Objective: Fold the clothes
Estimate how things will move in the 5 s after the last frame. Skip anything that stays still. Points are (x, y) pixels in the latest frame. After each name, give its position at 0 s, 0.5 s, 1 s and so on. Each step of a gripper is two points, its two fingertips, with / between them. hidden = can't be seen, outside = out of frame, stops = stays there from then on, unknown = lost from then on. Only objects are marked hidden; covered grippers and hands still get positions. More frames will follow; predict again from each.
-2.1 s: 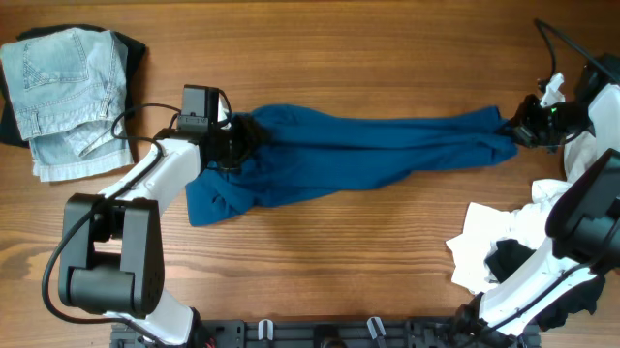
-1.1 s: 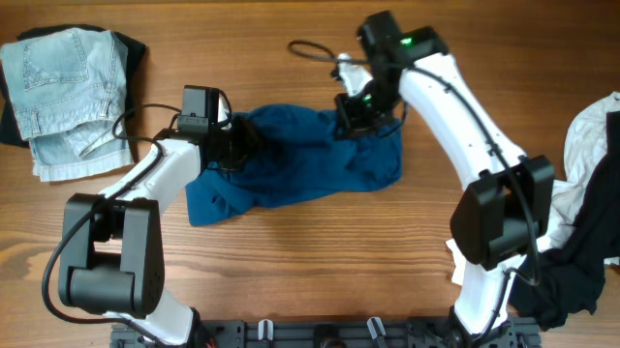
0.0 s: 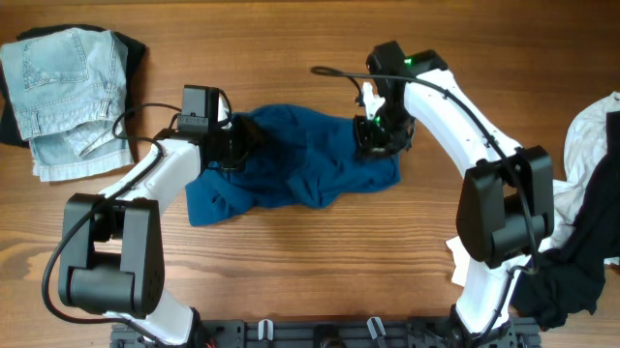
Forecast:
blue shirt: (294, 161) (294, 161) (305, 160) (305, 159) (306, 159) (308, 158) (307, 159) (311, 159) (327, 157) (339, 151) (346, 148)
robot's left gripper: (254, 149)/(268, 135) (258, 131)/(274, 116) (228, 188)/(235, 183) (199, 226)/(223, 203) (196, 183)/(217, 157) (229, 161)/(229, 161) (221, 162)/(221, 162) (240, 150)/(240, 150) (305, 139)/(306, 139) (347, 125)/(347, 125) (367, 114)/(367, 114)
robot's right gripper: (358, 161)/(366, 161) (358, 173)/(364, 173) (391, 153)/(395, 155) (392, 144)/(418, 156) (387, 146)/(412, 158) (388, 149)/(412, 160) (388, 149)/(412, 160) (388, 149)/(411, 160) (389, 150)/(411, 161) (389, 154)/(411, 165) (395, 155)/(418, 165)

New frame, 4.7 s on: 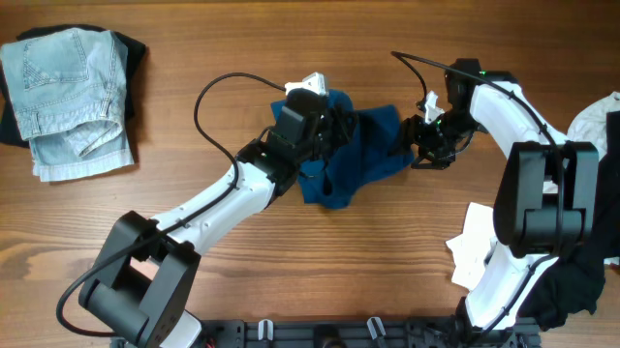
blue shirt: (343, 148) (349, 148) (352, 147) (356, 149) (356, 149) (356, 150) (350, 155) (317, 156) (270, 151) (261, 153) (261, 155)
robot's left gripper: (355, 116)/(355, 116) (376, 123)/(376, 123) (394, 128)/(396, 128) (389, 132)/(427, 128) (402, 110)/(445, 107) (359, 129)/(359, 129) (346, 148)/(346, 148) (276, 144)/(276, 144) (246, 143)/(250, 141) (244, 143)/(263, 133) (279, 145)/(325, 132)
robot's right gripper: (390, 154)/(412, 166) (402, 147)/(439, 165) (422, 111)/(462, 131) (430, 110)/(469, 130) (454, 108)/(491, 132) (458, 110)/(486, 128) (458, 110)/(486, 129) (457, 113)/(486, 132) (455, 113)/(488, 134) (453, 111)/(490, 135) (449, 106)/(485, 131)

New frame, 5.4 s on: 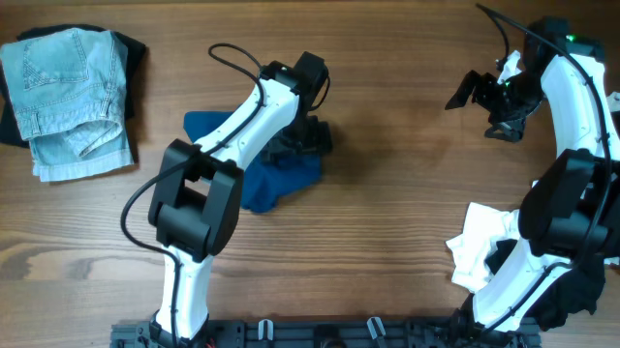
blue shirt: (261, 155) (263, 155) (263, 155) (263, 155) (263, 155) (271, 149) (279, 144) (278, 135) (238, 109) (199, 82) (97, 129)
robot's left gripper: (275, 159)/(319, 153) (293, 147)/(337, 145) (277, 145)/(321, 142) (283, 148)/(325, 146) (281, 149)/(321, 147) (290, 147)/(292, 147) (303, 142)/(305, 141) (318, 123)/(320, 123) (301, 87)/(303, 86) (218, 75)/(221, 74) (103, 103)/(105, 101)
robot's right gripper: (448, 108)/(484, 133) (448, 107)/(485, 132) (448, 107)/(484, 132) (448, 107)/(484, 132) (448, 109)/(484, 134) (447, 109)/(483, 134) (447, 110)/(483, 134) (447, 109)/(483, 134) (447, 109)/(483, 134) (442, 111)/(479, 136) (421, 115)/(459, 136)

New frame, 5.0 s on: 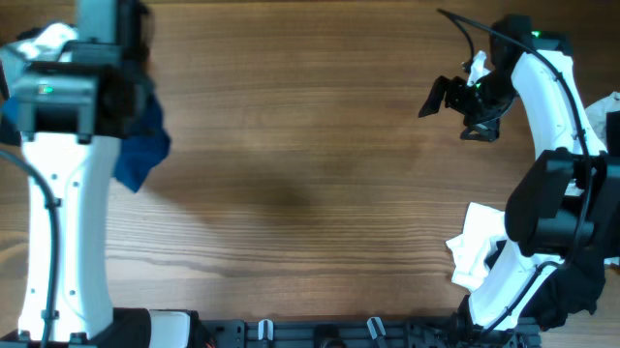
blue shirt: (97, 129) (82, 137) (70, 136) (70, 119) (72, 99) (74, 83) stops
folded light denim shorts: (70, 102) (70, 102) (70, 102) (75, 99) (82, 96) (88, 93) stops
folded black garment: (71, 84) (71, 84) (71, 84) (77, 78) (85, 71) (91, 65) stops
robot's left gripper: (103, 103)/(105, 101) (59, 115)/(60, 113) (49, 111)/(50, 108) (26, 72)/(27, 70) (88, 68)/(89, 65) (104, 64)/(124, 26) (105, 78)/(128, 36) (130, 90)/(130, 90) (111, 106)/(111, 106) (81, 161)/(81, 161) (72, 185)/(72, 185)
robot's right gripper: (421, 115)/(459, 136) (411, 118)/(451, 137) (409, 120)/(449, 139) (408, 123)/(448, 144) (400, 128)/(440, 148) (399, 128)/(439, 148) (399, 128)/(439, 147) (398, 128)/(439, 146) (401, 125)/(442, 140) (407, 108)/(450, 118) (438, 44)/(493, 40)

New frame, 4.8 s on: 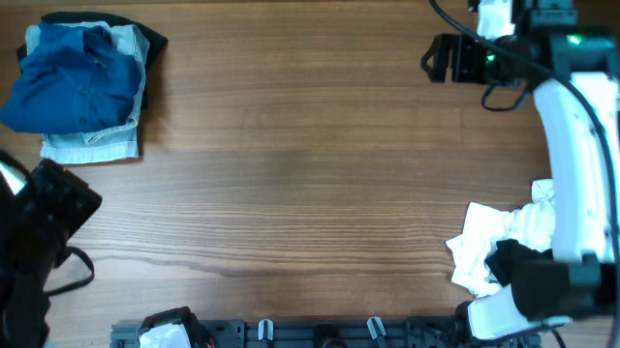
robot's left gripper: (74, 181)/(74, 181) (73, 186)/(73, 186) (72, 189)/(81, 181) (52, 207)/(107, 158) (51, 206)/(106, 157) (53, 210)/(108, 161) (21, 215)/(81, 161) outside/(14, 185) (89, 208)/(140, 185) (134, 224)/(178, 201) (147, 231)/(188, 209)
robot's right gripper: (425, 61)/(475, 63) (469, 50)/(539, 32) (522, 121)/outside (524, 167)/outside (507, 196)/(596, 167) (498, 216)/(582, 188) stops

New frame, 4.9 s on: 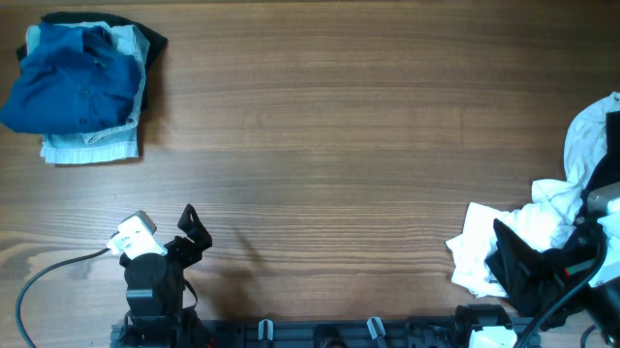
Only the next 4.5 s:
robot's right gripper: (498, 217)/(581, 189) (498, 217)/(581, 189) (498, 217)/(581, 189) (501, 215)/(587, 186) (435, 223)/(494, 198) (398, 221)/(441, 194) stops

